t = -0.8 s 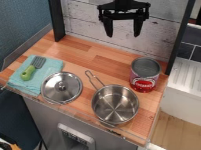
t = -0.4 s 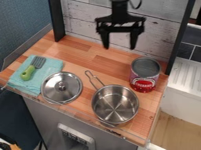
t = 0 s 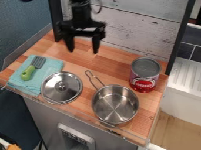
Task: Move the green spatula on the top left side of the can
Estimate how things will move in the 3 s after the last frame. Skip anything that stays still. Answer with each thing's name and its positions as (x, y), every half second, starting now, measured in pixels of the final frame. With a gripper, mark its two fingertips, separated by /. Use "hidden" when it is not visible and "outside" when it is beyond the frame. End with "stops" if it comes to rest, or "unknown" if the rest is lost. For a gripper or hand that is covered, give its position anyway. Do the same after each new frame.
green-handled spatula: (33, 68) (33, 68) (33, 68) (33, 68) (32, 64) (55, 57) (97, 54)
black robot gripper: (71, 52)/(95, 54) (35, 61)/(58, 64) (13, 69)/(36, 72) (17, 76)/(36, 79) (18, 75)/(33, 77) (44, 68)/(56, 70) (88, 65)/(100, 66)

